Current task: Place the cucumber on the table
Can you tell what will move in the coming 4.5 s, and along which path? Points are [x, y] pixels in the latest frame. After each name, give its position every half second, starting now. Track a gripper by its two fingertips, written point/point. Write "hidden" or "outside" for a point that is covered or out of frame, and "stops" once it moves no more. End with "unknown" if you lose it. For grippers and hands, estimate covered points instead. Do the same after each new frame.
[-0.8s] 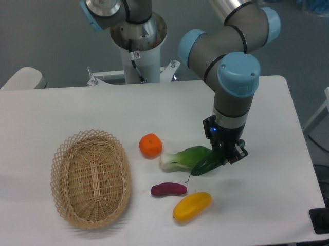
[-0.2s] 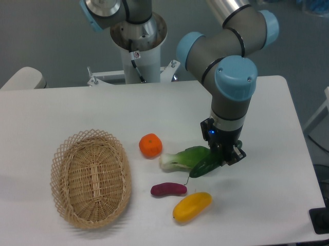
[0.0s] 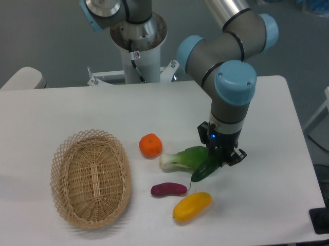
green cucumber: [214, 162] [222, 175] [241, 186] [241, 179] [241, 172] [240, 171] [239, 171] [240, 172] stops
gripper: [220, 162]/[213, 156] [227, 174]/[218, 169] [250, 186]/[241, 181] [253, 176]/[246, 169] [250, 173]/[244, 166] [248, 172]/[241, 165] [247, 172]/[240, 164] [249, 174]/[238, 163] [259, 178]/[239, 158] [268, 178]/[244, 159]

